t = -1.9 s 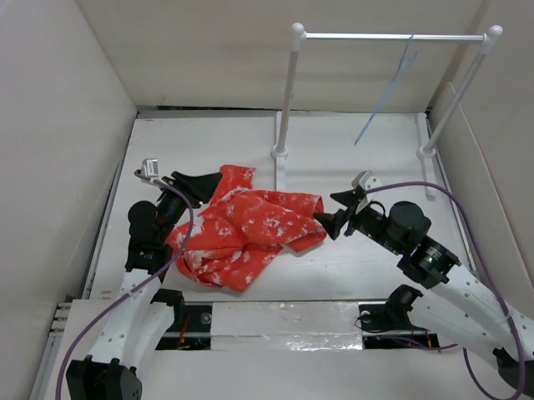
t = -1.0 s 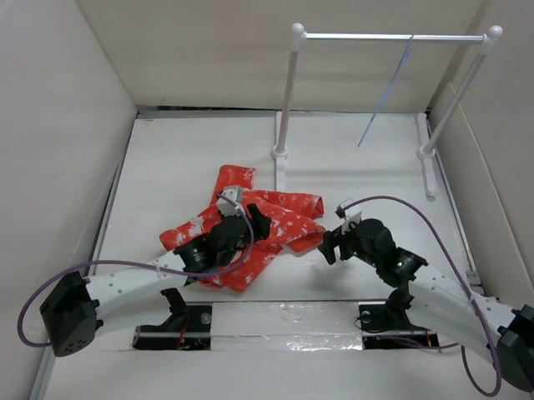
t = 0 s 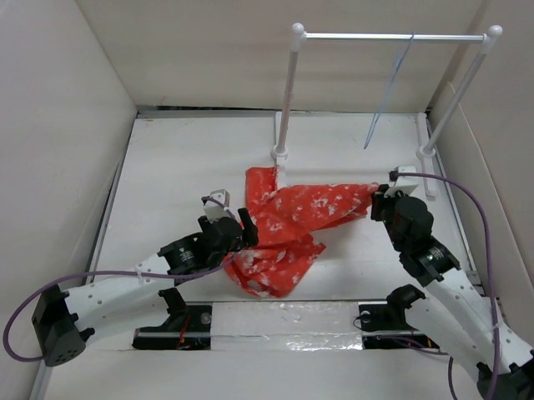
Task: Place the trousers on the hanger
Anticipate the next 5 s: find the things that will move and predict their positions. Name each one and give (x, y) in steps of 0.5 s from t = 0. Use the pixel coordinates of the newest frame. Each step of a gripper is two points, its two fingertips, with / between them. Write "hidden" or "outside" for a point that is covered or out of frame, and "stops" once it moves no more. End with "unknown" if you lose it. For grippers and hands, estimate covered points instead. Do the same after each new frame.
red and white patterned trousers: (287, 228) (294, 228) (273, 219) (285, 221) (291, 233) (316, 226) (319, 224) (320, 223) (319, 223) (317, 222) (319, 215)
robot's left gripper: (230, 232)/(256, 228) (227, 249)/(252, 244) (219, 207)/(222, 206) (167, 147)/(170, 145) (233, 163)/(249, 158) (218, 195)/(234, 188) (191, 235)/(205, 221) (191, 254)/(205, 236) (189, 250)/(200, 239) (178, 202)/(180, 200) (195, 130)/(197, 129)
robot's right gripper: (374, 191)/(375, 191) (387, 188)/(388, 188) (367, 196)/(368, 195) (352, 205)/(352, 204) (373, 209)/(374, 209) (421, 190)/(424, 191) (387, 178)/(387, 178) (349, 188)/(352, 186) (342, 193)/(345, 190) (336, 197)/(346, 189) (338, 196)/(338, 196)

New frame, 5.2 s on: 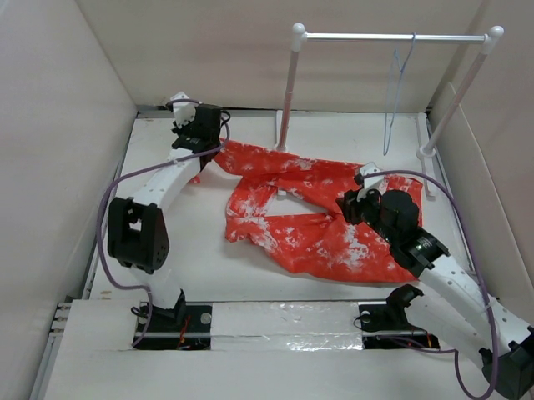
red and white patterned trousers: (320, 212) (310, 208) (307, 205) (309, 207) (309, 207) (309, 207) (308, 207) (305, 207) (302, 207) stops
robot's left gripper: (188, 139)/(190, 137) (177, 124)/(180, 122) (171, 109)/(183, 102) (174, 142)/(178, 140) (171, 153)/(185, 150) (182, 147)/(187, 146) (176, 139)/(179, 138) (169, 124)/(172, 123) (158, 134)/(160, 133) (166, 135)/(179, 129) (240, 161)/(250, 158)
robot's right gripper: (335, 198)/(342, 194) (333, 203)/(346, 196) (329, 204)/(341, 197) (328, 202)/(328, 202) (327, 202)/(332, 199) (322, 205)/(327, 201) (325, 202)/(330, 199) (333, 198)/(339, 194) (338, 195)/(342, 193) (374, 191)/(386, 192) (397, 199)/(414, 208)

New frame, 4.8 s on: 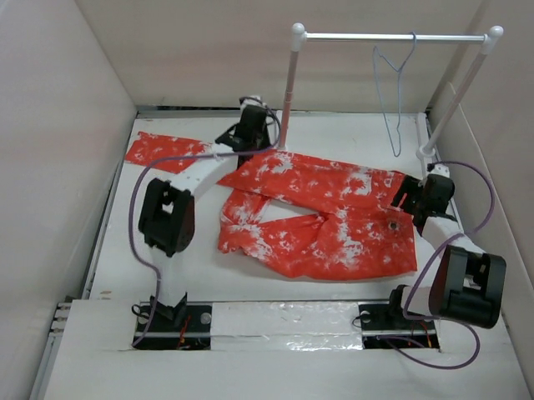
robot's left gripper: (260, 141)/(265, 140) (223, 197)/(239, 191) (217, 212)/(233, 206) (229, 211)/(239, 208) (228, 200)/(231, 199) (198, 182)/(200, 181) (215, 184)/(219, 182) (204, 175)/(221, 167) (182, 209)/(192, 196) (188, 189)/(189, 187) (164, 165)/(166, 163)
robot's right gripper: (394, 196)/(413, 203) (395, 194)/(406, 201) (403, 193)/(403, 193) (395, 183)/(411, 191) (301, 210)/(305, 209) (307, 203)/(311, 203) (312, 199)/(319, 198) (306, 199)/(306, 199) (300, 211)/(301, 210) stops

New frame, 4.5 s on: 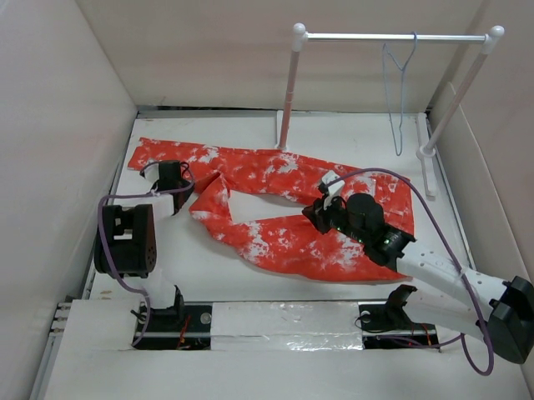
red and white patterned trousers: (295, 209) (295, 209) (295, 209) (295, 209) (289, 209) stops
robot's left gripper: (188, 189)/(189, 187) (164, 165)/(166, 163) (179, 199)/(189, 186) (189, 185)/(190, 183) (162, 166)/(163, 164) (120, 167)/(122, 164) (147, 154)/(154, 150) (146, 193)/(154, 183) (152, 215)/(159, 202) (155, 202)/(156, 199) (133, 178)/(135, 175)
robot's right gripper: (302, 210)/(303, 209) (303, 210)/(304, 209) (305, 219)/(306, 218) (301, 226)/(302, 225) (301, 224)/(302, 223) (312, 218)/(313, 217) (310, 220)/(310, 220) (264, 238)/(265, 235) (276, 233)/(278, 229) (273, 236)/(275, 232) (282, 224)/(284, 221)

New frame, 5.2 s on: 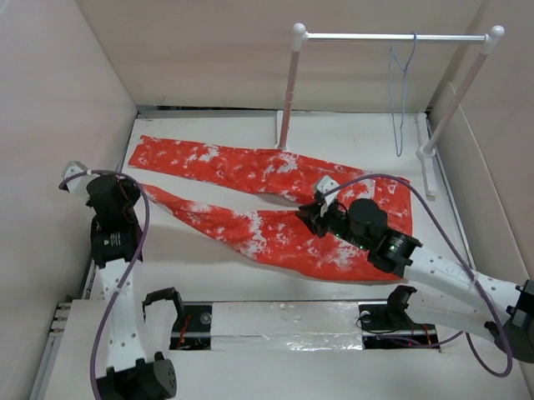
red and white patterned trousers: (289, 209) (286, 208) (284, 206) (284, 204) (284, 203) (284, 199) (285, 195) stops
robot's left gripper: (125, 183)/(126, 181) (138, 199)/(140, 197) (146, 174)/(147, 172) (150, 172)/(154, 168) (152, 170)/(157, 165) (153, 181)/(161, 174) (130, 195)/(137, 187) (129, 219)/(137, 203) (137, 209)/(140, 204) (145, 182)/(146, 180) (135, 172)/(137, 170)
robot's right gripper: (293, 213)/(296, 209) (325, 195)/(325, 195) (363, 195)/(375, 196) (390, 210)/(410, 221) (397, 212)/(397, 212) (413, 177)/(414, 178) (387, 171)/(387, 171) (350, 200)/(350, 200) (332, 209)/(332, 209) (333, 211)/(345, 206) (363, 222)/(363, 222)

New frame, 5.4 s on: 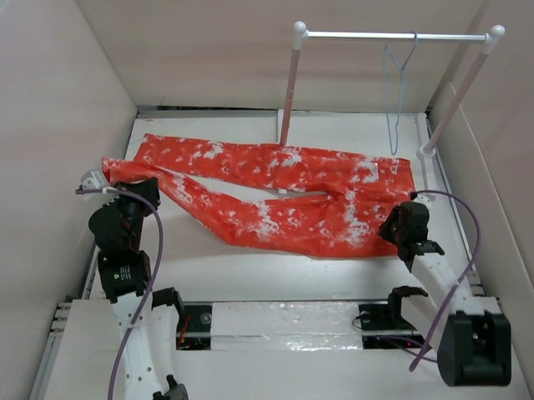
red and white patterned trousers: (285, 195) (290, 191) (292, 190) (292, 190) (301, 198) (304, 201) (295, 189) (294, 182) (296, 178) stops
robot's left gripper: (153, 178)/(155, 177) (169, 185)/(171, 184) (175, 187)/(176, 186) (172, 186)/(174, 185) (170, 182)/(172, 181) (150, 179)/(152, 177) (154, 189)/(155, 187) (147, 161)/(149, 159) (158, 145)/(160, 143) (158, 140)/(164, 134) (153, 162)/(164, 151)
robot's right gripper: (381, 226)/(385, 228) (388, 207)/(390, 208) (417, 200)/(429, 209) (411, 226)/(418, 232) (434, 217)/(434, 217) (447, 223)/(447, 223) (442, 193)/(442, 193) (430, 180)/(430, 180) (421, 171)/(421, 171) (413, 162)/(414, 163) (407, 159)/(422, 172)

